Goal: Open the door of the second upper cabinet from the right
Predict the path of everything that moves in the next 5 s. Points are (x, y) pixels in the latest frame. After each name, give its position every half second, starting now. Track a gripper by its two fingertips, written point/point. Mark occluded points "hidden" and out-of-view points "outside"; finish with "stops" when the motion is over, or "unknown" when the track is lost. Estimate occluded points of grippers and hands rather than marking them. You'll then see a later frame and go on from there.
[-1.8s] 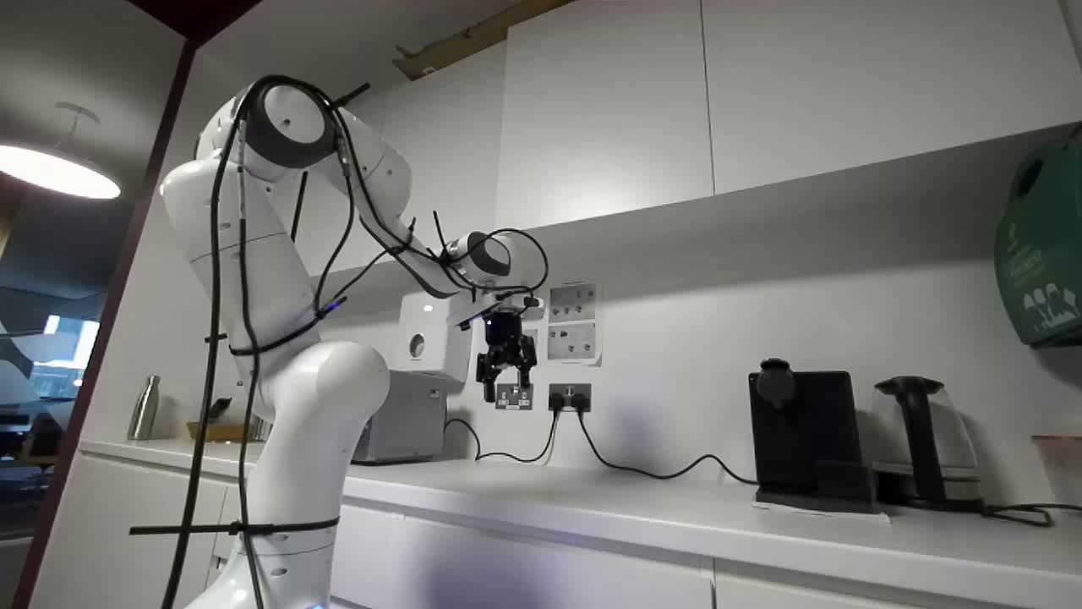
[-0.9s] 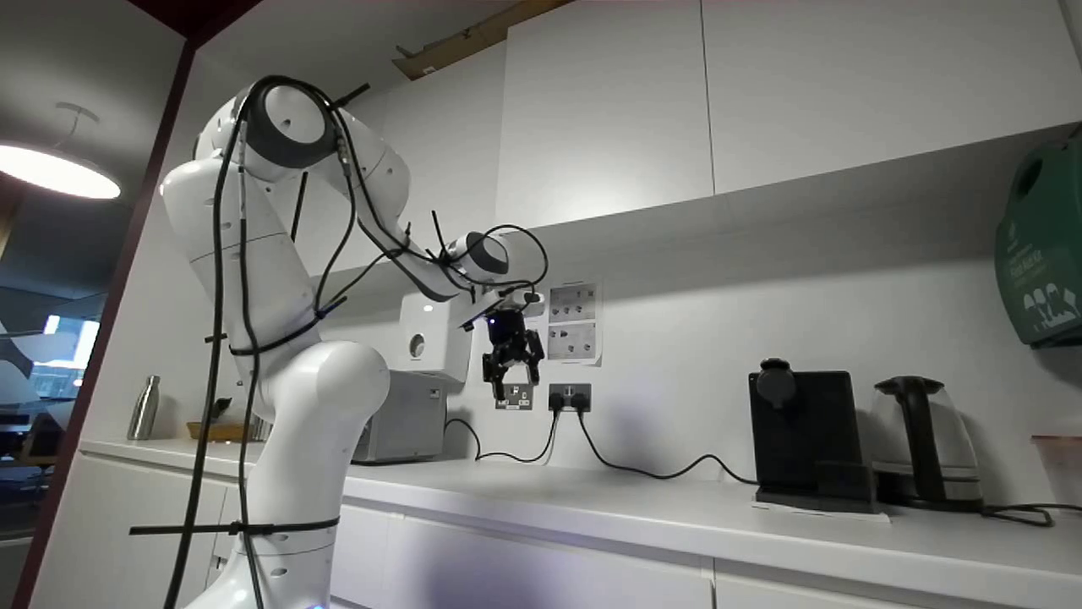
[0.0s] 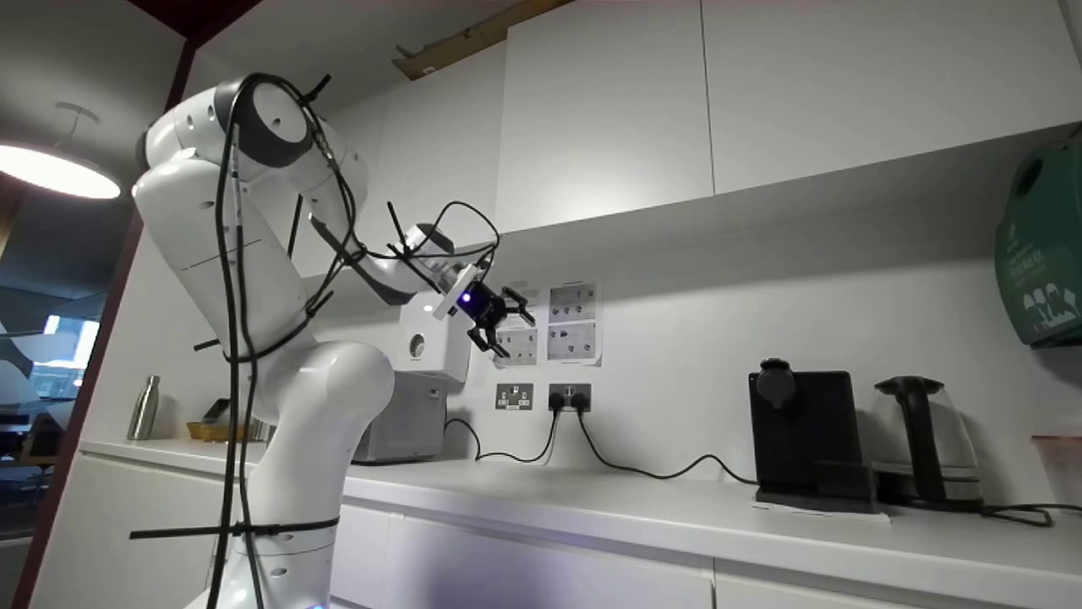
gripper: (535, 326)/(511, 355) (532, 294)/(515, 325) (531, 275)/(520, 306) (528, 252)/(532, 285) (519, 248)/(529, 279) (515, 242)/(528, 272) (506, 238)/(523, 265) (506, 236)/(523, 263) (505, 236)/(523, 263) (494, 232)/(515, 255) (480, 234)/(503, 254)

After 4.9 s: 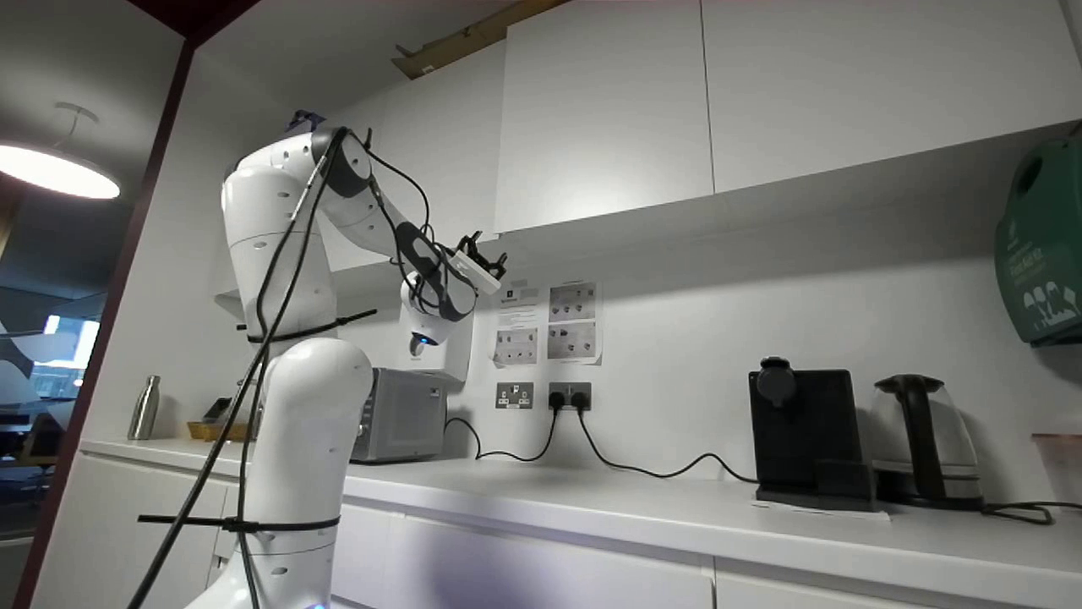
gripper: (481, 234)/(504, 255) (493, 223)/(515, 243) (500, 225)/(517, 247) (493, 219)/(510, 240) (491, 214)/(510, 234) (490, 212)/(509, 232) (488, 208)/(507, 227) (491, 208)/(507, 223) (499, 211)/(506, 218) (493, 205)/(501, 212) (488, 198)/(495, 205)

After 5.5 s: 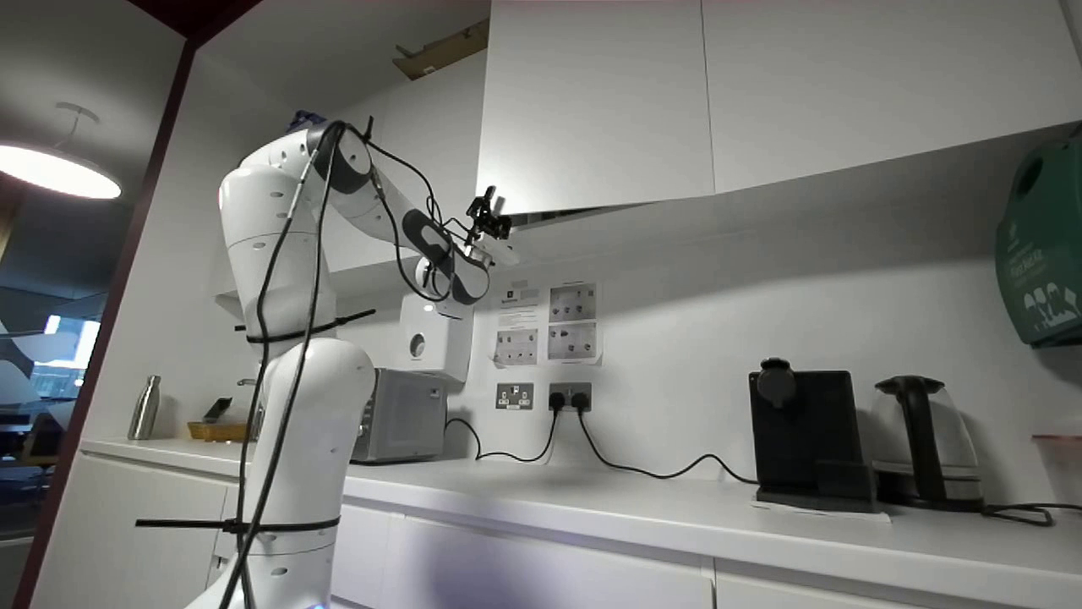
white cabinet door: (592, 91) (590, 88) (588, 85) (586, 79) (584, 74) (583, 72) (583, 71) (584, 72) (585, 71) (589, 58) (610, 43)
gripper: (493, 188)/(507, 200) (498, 183)/(520, 201) (489, 177)/(516, 190) (487, 169)/(516, 181) (489, 158)/(520, 170) (488, 156)/(519, 168) (486, 156)/(518, 167) (466, 155)/(495, 170) (424, 135)/(455, 154) (420, 80)/(461, 100) (412, 37)/(461, 58)

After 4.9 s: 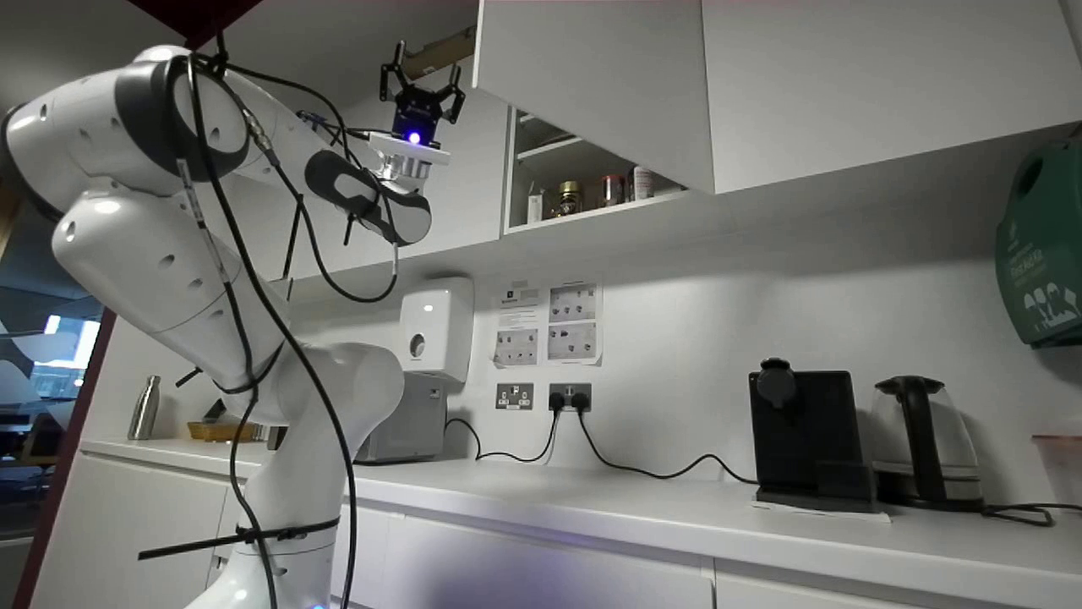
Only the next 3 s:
white cabinet door: (605, 44) (637, 35) (665, 33) (693, 32) (678, 32) (662, 32) (651, 34)
gripper: (406, 41)/(455, 60) (460, 64)/(498, 94) (495, 129)/(515, 159) (536, 162)/(542, 187) (558, 214)/(552, 231) (550, 254)/(536, 264) (545, 270)/(530, 283)

